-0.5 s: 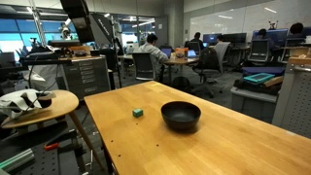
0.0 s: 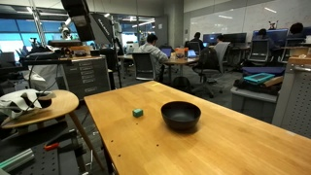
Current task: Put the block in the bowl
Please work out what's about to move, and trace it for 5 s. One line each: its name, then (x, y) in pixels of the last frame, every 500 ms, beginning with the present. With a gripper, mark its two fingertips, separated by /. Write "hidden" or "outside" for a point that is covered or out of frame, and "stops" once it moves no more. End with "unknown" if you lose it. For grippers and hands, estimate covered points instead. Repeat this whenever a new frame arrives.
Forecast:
gripper: (87, 40)/(91, 41) (89, 42)/(92, 42) (110, 49)/(103, 49) (121, 59)/(109, 58) (126, 72)/(112, 70) (124, 89)/(111, 85) (127, 102)/(115, 96) (127, 107)/(116, 101) (134, 111)/(123, 106) (144, 115)/(133, 109) (143, 116)/(138, 113)

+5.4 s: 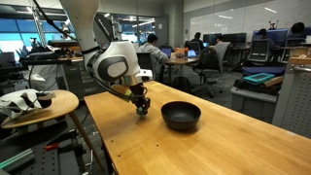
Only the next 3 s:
green block: (141, 111) (151, 97) (161, 93) (169, 103) (175, 114) (184, 120) (184, 120)
gripper: (145, 113)/(140, 110) (156, 98)/(151, 96) (167, 94)/(161, 92) (175, 105)/(169, 103) (180, 116)/(173, 113) (193, 115)/(179, 108) (196, 92)/(181, 88)

